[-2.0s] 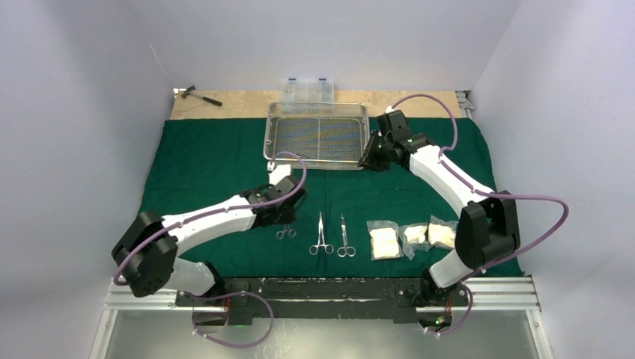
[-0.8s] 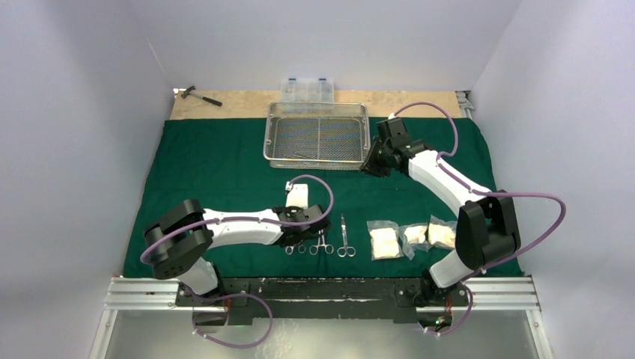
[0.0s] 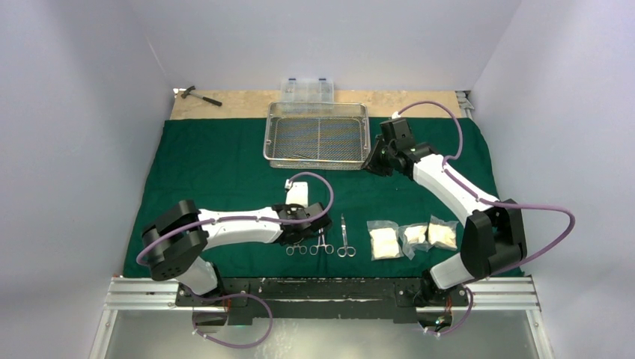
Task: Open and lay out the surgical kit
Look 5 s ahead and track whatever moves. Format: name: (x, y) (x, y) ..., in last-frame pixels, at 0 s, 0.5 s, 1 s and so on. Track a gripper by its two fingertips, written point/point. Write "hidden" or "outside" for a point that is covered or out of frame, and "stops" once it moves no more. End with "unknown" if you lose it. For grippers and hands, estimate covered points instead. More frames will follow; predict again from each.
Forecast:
thin steel tweezers: (302, 156) (302, 156) (302, 156) (302, 156) (302, 156) (303, 152) (308, 142) (313, 132) (307, 142) (270, 204) (266, 231)
robot's left gripper: (292, 229)/(301, 229) (295, 181)/(319, 181) (293, 119)/(317, 117) (296, 148)/(308, 145) (299, 158)/(308, 153) (306, 151)/(307, 151) (312, 138)/(313, 137) (326, 116)/(326, 116) (309, 135)/(309, 135) (266, 206)/(266, 206) (263, 226)/(264, 226)
robot's right gripper: (363, 167)/(367, 169) (358, 154)/(365, 157) (347, 123)/(360, 127) (351, 135)/(361, 137) (355, 138)/(364, 140) (357, 138)/(365, 140) (358, 138)/(365, 140) (358, 136)/(365, 138) (361, 132)/(368, 135) (371, 147)/(378, 151) (372, 153)/(380, 156)

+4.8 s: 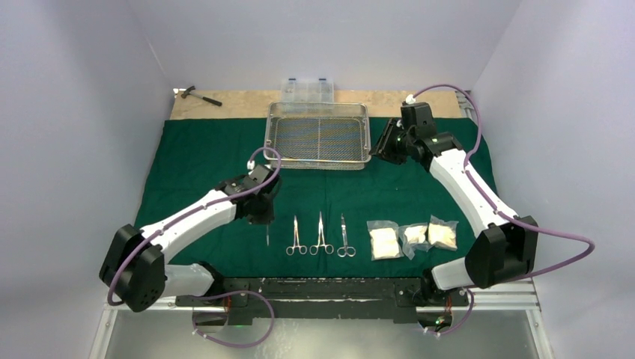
robot's left gripper: (268, 221)/(269, 221) (264, 226)/(265, 226) (260, 230)/(266, 230) (260, 199)/(281, 199) (290, 131)/(309, 127) (293, 149)/(306, 142) (289, 156)/(301, 147) (296, 147)/(296, 147) (291, 142)/(297, 138) (292, 149)/(300, 143) (292, 154)/(300, 148)

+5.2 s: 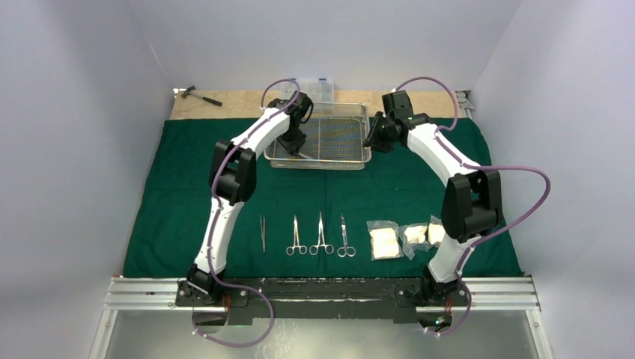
curved-tip steel tweezers: (302, 155) (297, 147) (291, 128) (245, 176) (233, 216) (239, 229) stops
robot's left gripper: (293, 153)/(297, 150) (296, 143)/(297, 142) (291, 114)/(293, 113) (233, 180)/(235, 180) (233, 210)/(234, 210) (238, 225)/(240, 225) (239, 228)/(244, 229) (251, 213)/(257, 213) (238, 213)/(251, 207) (233, 230)/(242, 224) (238, 227)/(241, 225)

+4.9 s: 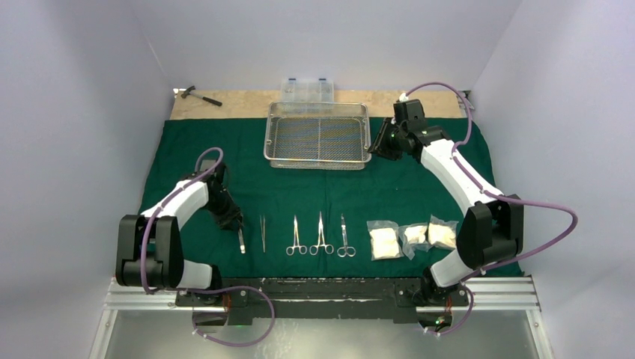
curved-tip steel tweezers: (240, 236) (239, 229) (250, 212) (261, 193) (263, 191) (263, 190) (261, 189) (260, 184) (259, 172) (264, 154) (264, 153)
robot's left gripper: (237, 228)/(242, 225) (236, 222)/(237, 221) (247, 201)/(248, 201) (258, 181)/(258, 181) (258, 178)/(259, 178) (258, 178)/(258, 177) (259, 176)/(260, 175) (256, 173)/(260, 169) (253, 156)/(266, 143) (265, 131)/(268, 128) (268, 136)/(268, 135)
robot's right gripper: (370, 150)/(377, 153) (361, 150)/(368, 153) (274, 202)/(284, 194) (261, 210)/(270, 205) (258, 199)/(266, 196) (259, 194)/(269, 190) (259, 199)/(262, 197) (260, 196)/(260, 196) (262, 177)/(262, 177) (264, 165)/(264, 165) (263, 164)/(263, 164)

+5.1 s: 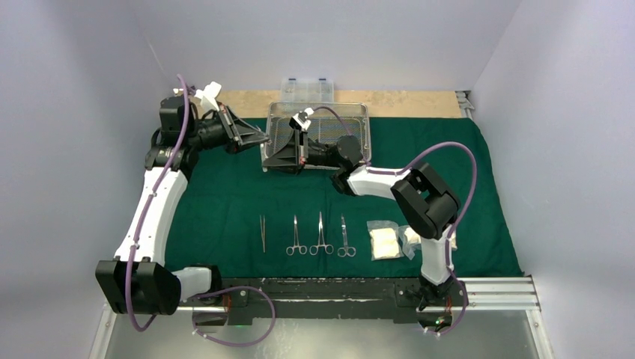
curved-tip steel tweezers: (264, 154) (246, 177) (247, 206) (247, 233) (247, 238) (248, 240) (248, 240) (248, 240) (247, 240) (248, 236) (249, 235)
robot's left gripper: (268, 136)/(268, 136) (249, 166)/(250, 166) (247, 216)/(248, 216) (247, 224)/(248, 224) (247, 230)/(249, 230) (243, 231)/(249, 230) (244, 225)/(249, 224) (244, 226)/(247, 225) (244, 229)/(245, 229) (247, 224)/(248, 224) (247, 227)/(250, 226)
robot's right gripper: (263, 164)/(263, 164) (266, 157)/(274, 165) (306, 159)/(322, 165) (320, 154)/(335, 162) (323, 153)/(339, 161) stops

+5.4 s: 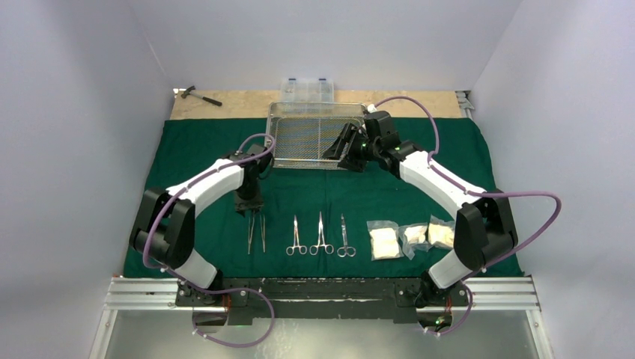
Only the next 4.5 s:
robot's left gripper: (246, 215)/(252, 214) (270, 153)/(277, 152) (298, 153)/(305, 154) (307, 156)/(310, 158) (309, 143)/(311, 146) (268, 111)/(278, 114) (255, 126)/(263, 125) (266, 134)/(271, 132) stops
robot's right gripper: (325, 155)/(338, 163) (333, 144)/(349, 150) (359, 133)/(374, 140) (359, 141)/(373, 146) (355, 141)/(368, 146) (309, 143)/(321, 138) (301, 164)/(308, 157) (305, 169)/(310, 162) (306, 173)/(310, 167) (303, 163)/(313, 152)

